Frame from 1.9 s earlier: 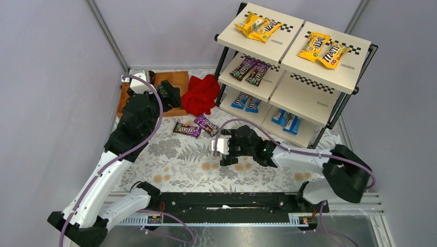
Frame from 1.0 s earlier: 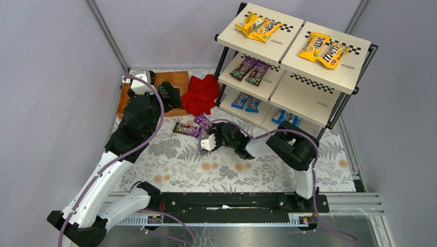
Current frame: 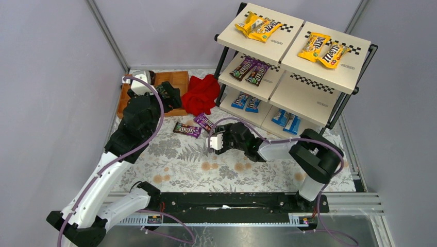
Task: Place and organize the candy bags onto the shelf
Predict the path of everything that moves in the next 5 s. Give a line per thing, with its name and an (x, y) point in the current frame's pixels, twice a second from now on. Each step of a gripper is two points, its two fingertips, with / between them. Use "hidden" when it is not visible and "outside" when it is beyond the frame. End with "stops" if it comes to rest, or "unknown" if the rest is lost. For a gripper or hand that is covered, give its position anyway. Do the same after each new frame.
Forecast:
purple candy bag: (206, 125) (206, 124) (206, 123) hidden hidden hidden hidden (295, 95) (298, 88) stops
robot's right gripper: (218, 139)/(218, 126) (214, 133)/(212, 126) (213, 131)/(213, 131) (228, 124)/(228, 124) (284, 104)/(284, 104) (304, 94)/(304, 94) (304, 94)/(304, 94) (290, 101)/(290, 101) (291, 97)/(291, 97) (290, 96)/(290, 95) (277, 108)/(286, 91)

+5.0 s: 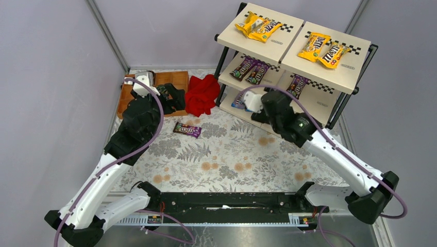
purple and brown candy bag: (187, 130) (187, 130) (187, 130) (187, 129) (188, 128) (200, 137) (213, 146) (216, 145) stops
robot's left gripper: (161, 93)/(183, 90) (160, 93)/(182, 89) (162, 94)/(184, 91) (165, 95)/(187, 93) (165, 96)/(187, 93) (165, 95)/(187, 93) (170, 100)/(191, 96) (200, 156)/(212, 149) (224, 159)/(229, 152) (223, 154)/(225, 151) (220, 151)/(220, 151)
robot's right gripper: (272, 110)/(281, 93) (228, 142)/(230, 122) (204, 150)/(201, 133) (196, 142)/(193, 130) (195, 132)/(195, 132) (216, 138)/(216, 138) (212, 161)/(220, 152) (231, 140)/(247, 130) (237, 145)/(254, 134) (238, 149)/(254, 137) (236, 152)/(249, 137)

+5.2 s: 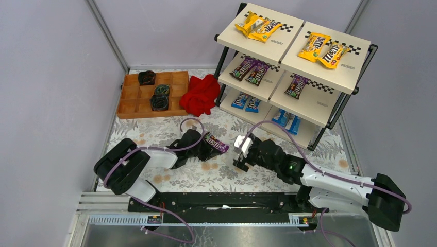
purple and brown candy bag: (216, 143) (216, 149) (218, 153) hidden (272, 127) (306, 117) hidden hidden hidden (313, 92) (312, 92)
robot's left gripper: (220, 152)/(220, 152) (220, 156)/(220, 156) (219, 157)/(219, 157) (213, 156)/(218, 152) (194, 111)/(206, 108) (189, 109)/(203, 107) (189, 109)/(203, 108) (187, 110)/(201, 109) (186, 110)/(201, 110) stops
robot's right gripper: (233, 159)/(242, 141) (227, 171)/(226, 155) (222, 163)/(222, 155) (222, 152)/(222, 152) (262, 123)/(262, 123) (315, 113)/(315, 113) (315, 109)/(315, 109) (323, 101)/(323, 101) (314, 104)/(314, 104) (311, 100)/(311, 100) (306, 109)/(317, 95)

